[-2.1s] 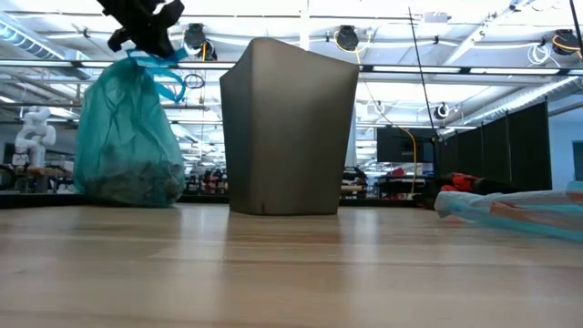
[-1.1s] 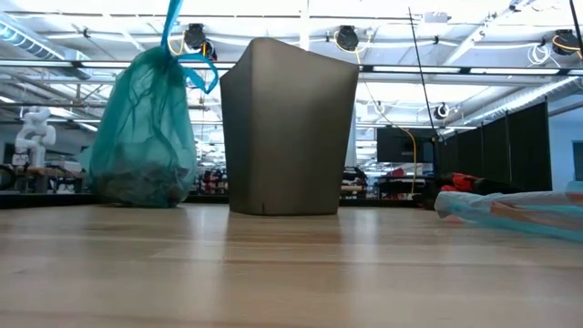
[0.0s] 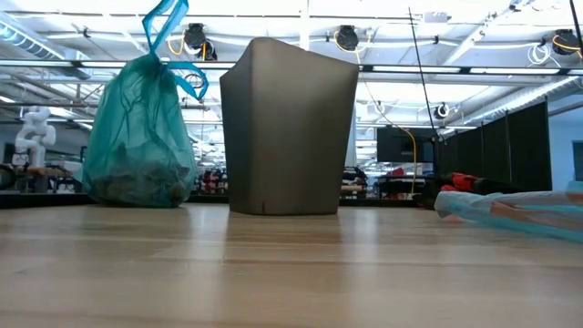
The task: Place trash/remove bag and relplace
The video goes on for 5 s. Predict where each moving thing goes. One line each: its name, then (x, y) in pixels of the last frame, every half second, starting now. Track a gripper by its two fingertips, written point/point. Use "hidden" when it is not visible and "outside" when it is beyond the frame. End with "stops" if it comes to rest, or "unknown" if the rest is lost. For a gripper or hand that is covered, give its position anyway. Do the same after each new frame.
full teal trash bag: (139, 138) (139, 140) (141, 151) (142, 158) (153, 157) (165, 152) (152, 172) (150, 175) (154, 159) (154, 161) (153, 166)
robot's left gripper: outside (155, 64)/(156, 64) (153, 126)/(153, 126) (135, 169)/(135, 169) (182, 134)/(185, 131) (202, 76)/(208, 66) (158, 153)/(158, 153) (145, 179)/(145, 179) (166, 104)/(166, 104) (165, 35)/(170, 32) outside
robot's right gripper: outside outside outside outside outside outside outside outside outside outside (309, 61)/(322, 70)

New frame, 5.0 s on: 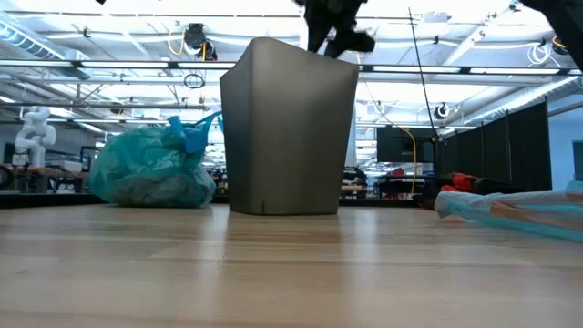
gray trash bin: (286, 128) (286, 128) (291, 118) (267, 111) (242, 103) (261, 106) (272, 108) (272, 108) (268, 108) (240, 108) (211, 108)
robot's left gripper: outside outside outside outside outside outside outside outside (104, 14)/(104, 14) (103, 31)/(103, 31) outside
robot's right gripper: (309, 61)/(322, 70) (312, 96)/(326, 101) (333, 91)/(333, 91) (338, 67)/(339, 67) (352, 42)/(352, 42) (330, 47)/(359, 53) (319, 0)/(345, 15) outside outside outside (406, 14)/(406, 14)

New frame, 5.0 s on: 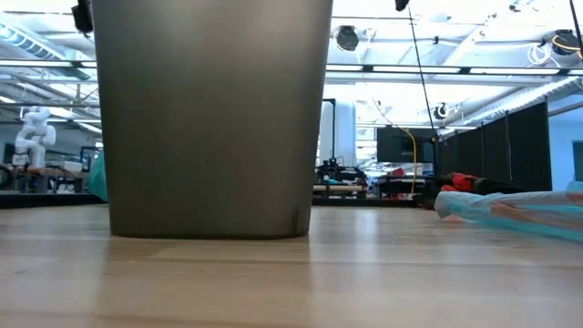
gray trash bin: (211, 108) (211, 108) (222, 105) (198, 106) (184, 108) stops
empty light blue trash bag: (527, 212) (527, 212) (527, 212) (527, 212) (527, 212) (527, 211) (527, 202) (503, 169) (430, 86) (355, 32) hidden
robot's right gripper: (406, 14)/(406, 14) (492, 66)/(508, 65) (493, 161)/(553, 150) (456, 121)/(514, 122) outside outside outside outside outside outside outside

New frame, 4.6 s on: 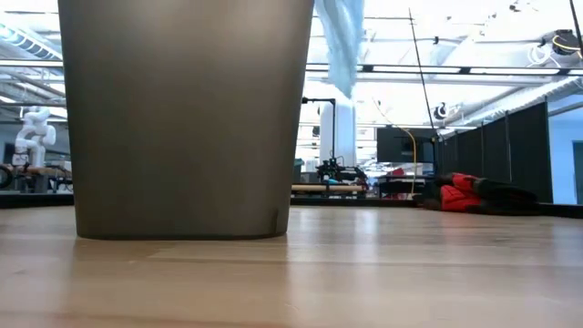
empty light blue trash bag: (340, 23) hidden hidden hidden (308, 36) (310, 38) (310, 41) (312, 43) (315, 44) (319, 44) (326, 41)

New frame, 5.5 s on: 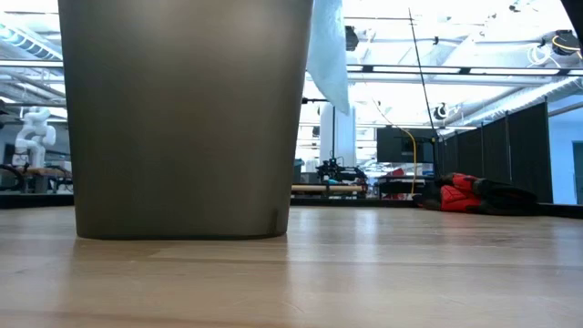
empty light blue trash bag: (322, 43) (323, 45) (324, 47) (327, 47) (328, 43) (324, 46) (329, 65) (320, 60) (316, 51) (302, 53) (302, 50)

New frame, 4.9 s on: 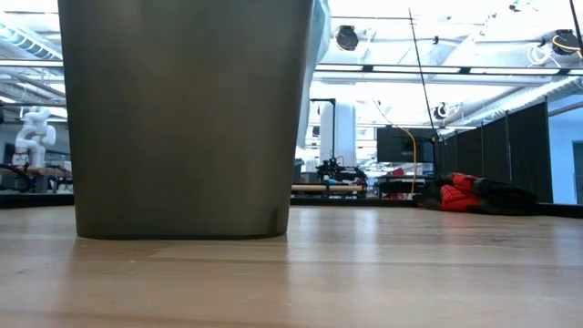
gray trash bin: (184, 108) (184, 108) (159, 109) (138, 110) (138, 110) (134, 111) (118, 112) stops
empty light blue trash bag: (302, 53) (298, 41) (288, 47) (281, 54) (283, 38) (278, 13) (267, 11) (273, 17) (270, 13) (267, 8) (264, 5)
robot's right gripper: outside outside outside (332, 25)/(332, 25) outside outside outside (313, 28)/(313, 28) outside outside (230, 25)/(230, 25)

